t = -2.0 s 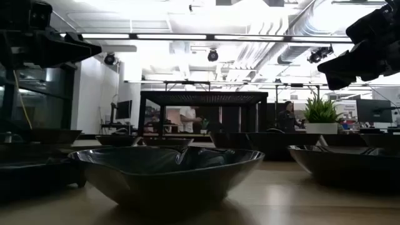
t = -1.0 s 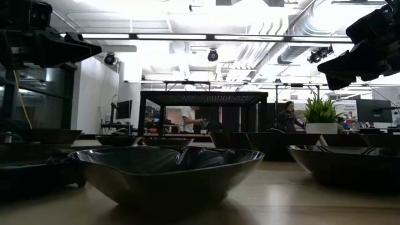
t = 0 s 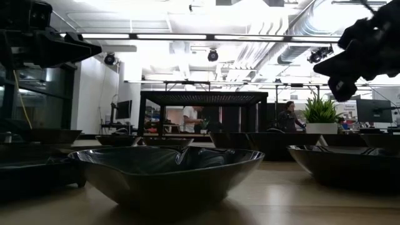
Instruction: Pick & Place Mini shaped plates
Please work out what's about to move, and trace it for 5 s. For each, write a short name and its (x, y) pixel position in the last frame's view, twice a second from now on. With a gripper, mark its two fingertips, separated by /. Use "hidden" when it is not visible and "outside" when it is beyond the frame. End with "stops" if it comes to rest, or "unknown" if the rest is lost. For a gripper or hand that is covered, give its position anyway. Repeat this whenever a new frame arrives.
robot's right gripper: (315, 71)/(315, 71) (313, 72)/(312, 72) (328, 69)/(328, 69) (340, 96)/(340, 96) (329, 100)/(330, 101) (347, 108)/(348, 109) (382, 123)/(384, 123) (375, 127)/(386, 128) (370, 137)/(384, 137) (362, 138)/(376, 139) (362, 138)/(375, 139)

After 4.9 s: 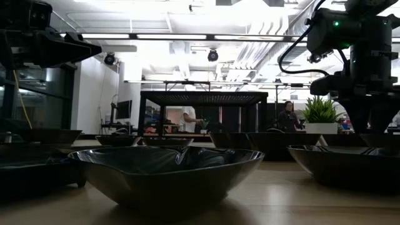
small black square dish: (350, 143) (350, 143) (352, 143) (351, 143) (349, 143) (347, 143) (340, 140) (302, 99) (272, 57) (246, 55) (230, 73)
robot's right gripper: (362, 138)/(375, 139) (363, 138)/(373, 139) (368, 153)/(377, 154) (366, 149)/(375, 151) (364, 144)/(374, 146) (363, 139)/(364, 140) (361, 136)/(361, 136) (323, 97)/(323, 97) (285, 52)/(285, 52) (257, 57)/(257, 57) (241, 74)/(241, 74)

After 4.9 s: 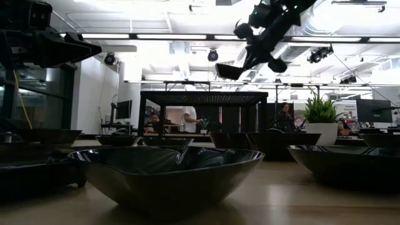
small black square dish: (229, 71) (233, 80) (238, 87) stops
robot's right gripper: (242, 72)/(242, 72) (248, 83)/(248, 83) (253, 86)/(253, 86) (257, 88)/(257, 88) (255, 87)/(256, 88) (254, 87)/(257, 88) (260, 73)/(263, 75) (290, 60)/(293, 62) (300, 50)/(304, 51) (308, 33)/(312, 35) (330, 58)/(334, 58)

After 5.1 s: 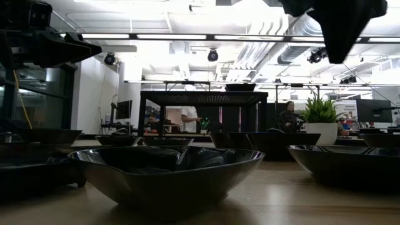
black scalloped dish: (395, 146) (395, 146) (395, 146) (395, 146) (397, 146) (395, 133) (356, 100) (316, 70) (310, 74) stops
robot's right gripper: (338, 64)/(341, 64) outside outside outside outside outside (362, 73)/(362, 73) (326, 65)/(326, 66) (320, 69)/(320, 69) stops

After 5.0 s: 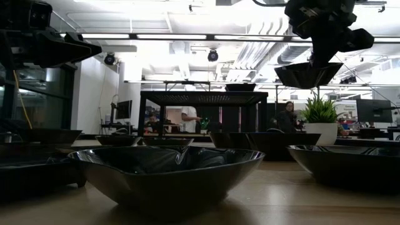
black scalloped dish: (309, 75) (266, 46) (240, 39) (234, 53) (238, 67) (242, 73) (243, 76) (241, 83) (239, 86) stops
robot's right gripper: (319, 69)/(319, 69) (280, 44)/(280, 44) (250, 40)/(250, 40) (244, 56)/(244, 56) (249, 70)/(249, 70) (254, 74)/(254, 74) (255, 76)/(255, 76) (253, 82)/(254, 82) (251, 80)/(252, 81) (250, 76)/(253, 79) (272, 83)/(276, 85)

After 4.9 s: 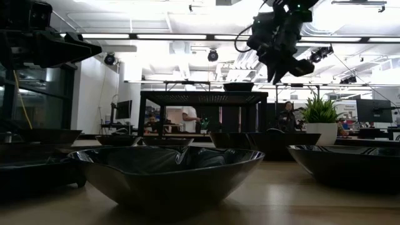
black angular dish: (265, 146) (265, 146) (265, 146) (265, 146) (264, 146) (256, 146) (242, 146) (227, 146) (227, 146) (228, 145) (235, 146)
robot's right gripper: (270, 82)/(274, 85) (287, 76)/(291, 78) (321, 58)/(327, 60) (335, 89)/(343, 90) (310, 105)/(317, 106) (316, 143)/(327, 144) (291, 137)/(314, 143) (258, 123)/(276, 132) (249, 135)/(267, 143) (253, 137)/(266, 143) (260, 141)/(263, 142)

